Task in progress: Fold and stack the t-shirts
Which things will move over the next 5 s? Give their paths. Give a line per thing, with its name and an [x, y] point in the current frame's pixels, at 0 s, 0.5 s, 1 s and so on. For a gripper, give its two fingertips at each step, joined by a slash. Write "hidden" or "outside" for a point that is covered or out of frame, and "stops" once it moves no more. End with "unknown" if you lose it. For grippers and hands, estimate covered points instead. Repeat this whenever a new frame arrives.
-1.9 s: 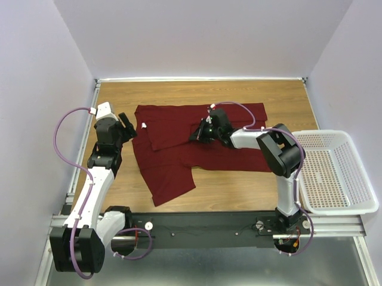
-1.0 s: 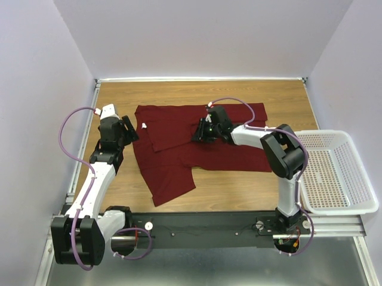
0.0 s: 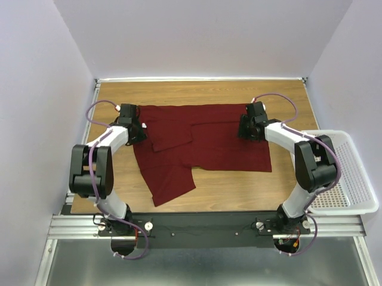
dark red t-shirt: [194, 144] [195, 137] [195, 134] [195, 134] [195, 134] [195, 134] [195, 134] [195, 134] [195, 134] [195, 134] [194, 130]
robot's left gripper: [139, 140]/[144, 138] [137, 131]/[142, 129] [130, 137]/[141, 133] [137, 154]/[144, 152] [137, 157]/[144, 155] [141, 156]/[141, 156] [139, 155]/[139, 155] [140, 156]/[140, 156] [140, 155]/[140, 155] [139, 154]/[139, 154] [139, 138]/[139, 138]
robot's right gripper: [240, 135]/[250, 137] [242, 126]/[251, 128] [246, 131]/[256, 133] [252, 141]/[262, 143] [252, 143]/[263, 145] [257, 146]/[268, 149] [263, 156]/[273, 160] [267, 156]/[274, 158] [268, 156]/[271, 157] [270, 157]/[270, 157] [269, 139]/[269, 139]

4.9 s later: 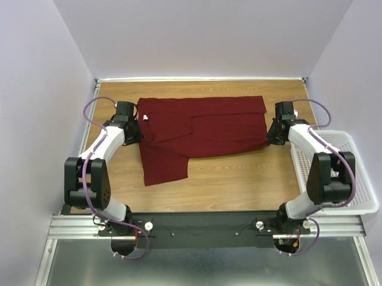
dark red t-shirt: [195, 132] [194, 125] [194, 121] [194, 119] [194, 119] [194, 119] [194, 119] [194, 119] [198, 116] stops
robot's left gripper: [139, 140]/[139, 140] [140, 128]/[140, 128] [140, 123]/[140, 123] [137, 115]/[137, 115] [134, 119]/[142, 116] [144, 127]/[157, 125] [156, 150]/[165, 149] [161, 147]/[161, 147] [164, 108]/[164, 108] [162, 95]/[162, 95] [147, 98]/[157, 96]
robot's right gripper: [270, 142]/[270, 142] [267, 127]/[267, 127] [264, 122]/[264, 122] [265, 118]/[265, 118] [261, 120]/[266, 123] [263, 117]/[273, 121] [256, 137]/[267, 142] [255, 137]/[266, 142] [252, 139]/[263, 144] [246, 133]/[255, 137] [246, 127]/[256, 130]

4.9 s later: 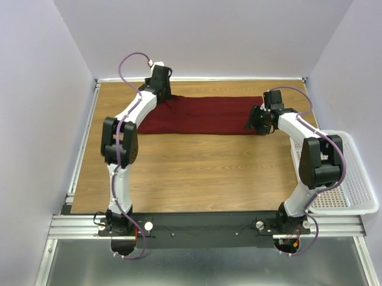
dark red t-shirt: [199, 116] [199, 116] [199, 117] [198, 132] stops
robot's left gripper: [153, 97]/[164, 95] [143, 118]/[143, 118] [136, 130]/[136, 130] [131, 153]/[134, 151] [137, 131]/[143, 128] [143, 125]/[149, 122] [147, 124]/[152, 121] [150, 123]/[155, 120] [151, 123]/[155, 121] [156, 121]/[156, 121] [148, 116]/[148, 116]
robot's right gripper: [245, 128]/[255, 131] [250, 121]/[258, 125] [254, 126]/[261, 131] [261, 134]/[268, 139] [212, 111]/[217, 112] [185, 115]/[188, 115] [179, 117]/[181, 118] [178, 118]/[179, 118] [178, 118]/[178, 118] [178, 118]/[178, 118] [182, 116]/[182, 116]

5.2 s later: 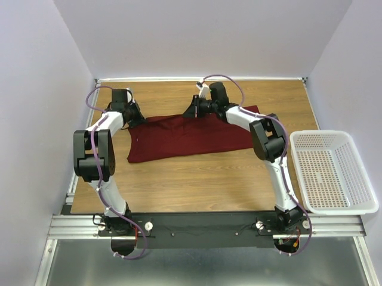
dark red t-shirt: [198, 134] [198, 134] [198, 134] [198, 134] [198, 134] [198, 134] [198, 134] [198, 133] [198, 132] [200, 136] [205, 146]
robot's left gripper: [146, 121]/[146, 121] [147, 128]/[147, 128] [146, 130]/[146, 130] [146, 133]/[146, 133] [139, 137]/[144, 135] [143, 131]/[143, 131] [147, 132]/[148, 132] [146, 131]/[146, 131] [140, 127]/[145, 125] [147, 148]/[152, 146] [146, 119]/[151, 118]
robot's right gripper: [182, 117]/[182, 117] [182, 126]/[182, 126] [183, 123]/[184, 123] [186, 128]/[190, 126] [197, 128]/[204, 126] [192, 126]/[199, 125] [170, 122]/[175, 124] [181, 129]/[184, 131] [203, 123]/[210, 123] [222, 142]/[228, 141] [206, 178]/[211, 176]

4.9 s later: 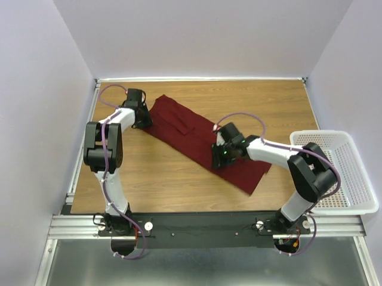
dark red t-shirt: [206, 145] [204, 149] [202, 153] [215, 138] [219, 133] [220, 132] [220, 132] [217, 135] [215, 139] stops
robot's left gripper: [146, 125]/[150, 124] [131, 109]/[140, 107] [116, 131]/[135, 126] [121, 133]/[139, 129] [126, 129]/[145, 129] [126, 128]/[146, 128] [140, 138]/[157, 136] [153, 147]/[169, 145] [156, 152]/[172, 150] [164, 166]/[181, 165] [176, 178]/[193, 180]
robot's right gripper: [212, 167]/[218, 166] [185, 141]/[191, 138] [166, 135]/[171, 133] [188, 107]/[193, 107] [206, 108]/[212, 108] [207, 167]/[213, 165] [209, 171]/[215, 169] [193, 181]/[197, 179] [188, 190]/[194, 186] [232, 174]/[240, 174] [242, 186]/[250, 187]

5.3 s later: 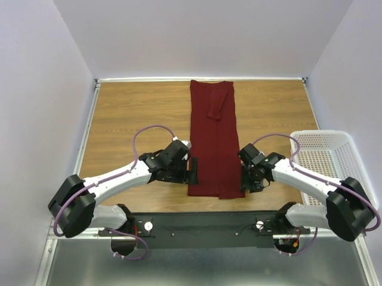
dark red t-shirt: [215, 141] [215, 141] [215, 141] [215, 141] [215, 141] [213, 142] [209, 133] [208, 125] stops
robot's left gripper: [180, 181]/[197, 183] [181, 183]/[198, 186] [184, 187]/[199, 191] [184, 190]/[194, 192] [189, 191]/[191, 192] [190, 201]/[190, 201] [189, 146]/[189, 146] [185, 126]/[185, 126] [184, 126]/[186, 126] [183, 122]/[187, 122] [192, 148]/[194, 149]
robot's right gripper: [242, 190]/[249, 191] [241, 194]/[246, 195] [241, 195]/[241, 195] [240, 195]/[240, 195] [240, 195]/[240, 195] [235, 198]/[235, 198] [230, 152]/[230, 152] [233, 132]/[233, 132] [232, 130]/[232, 130] [226, 123]/[229, 123] [214, 136]/[215, 136]

